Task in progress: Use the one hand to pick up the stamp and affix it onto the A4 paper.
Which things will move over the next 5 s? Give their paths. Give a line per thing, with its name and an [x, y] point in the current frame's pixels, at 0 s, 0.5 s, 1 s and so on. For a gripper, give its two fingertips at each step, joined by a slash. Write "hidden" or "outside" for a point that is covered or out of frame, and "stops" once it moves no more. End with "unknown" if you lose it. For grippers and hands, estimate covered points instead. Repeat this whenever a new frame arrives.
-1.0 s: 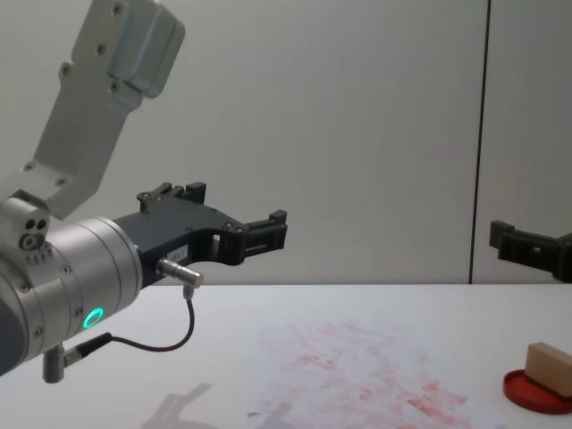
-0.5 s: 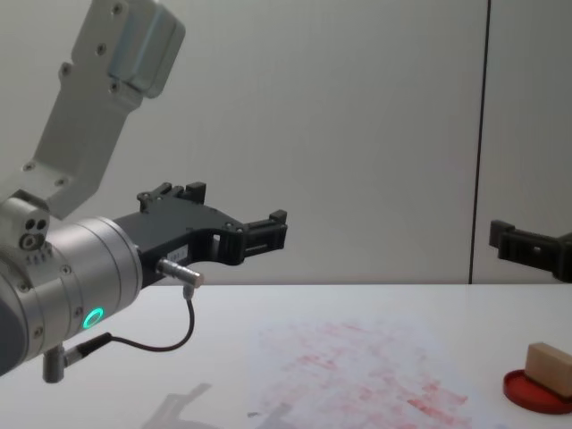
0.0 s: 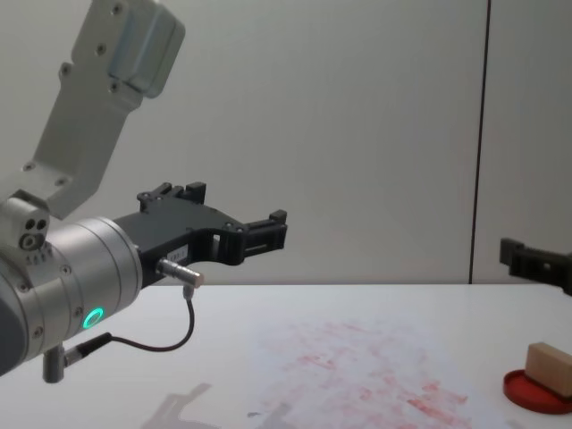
wooden block stamp: [555, 370] [555, 370] [555, 370] [555, 370] [555, 370] [550, 366] [525, 347] [470, 344] [443, 369] [437, 393] [438, 410]
robot's right gripper: [499, 251]/outside [518, 290]/outside [522, 328]/outside [516, 356]/outside [521, 369]/[562, 359] [537, 365]/[552, 361] [511, 342]/[525, 337] [454, 343]/[468, 337] [425, 369]/[440, 362] [420, 394]/[434, 387] [422, 418]/[436, 409]

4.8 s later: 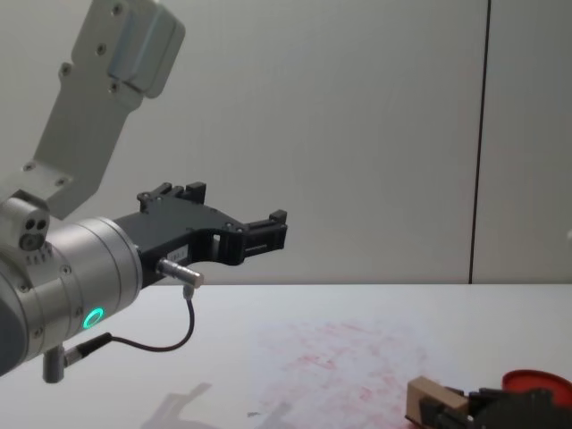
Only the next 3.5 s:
wooden block stamp: [437, 407] [440, 414] [446, 388] [465, 352] [504, 329] [531, 334] [540, 351] [546, 360]
robot's right gripper: [421, 410]/[435, 402] [424, 418]/[438, 409] [430, 410]/[444, 402] [447, 349]/[460, 343] [492, 324]/[506, 318] [522, 334]/[536, 328] [529, 348]/[543, 342] [522, 361]/[547, 351]

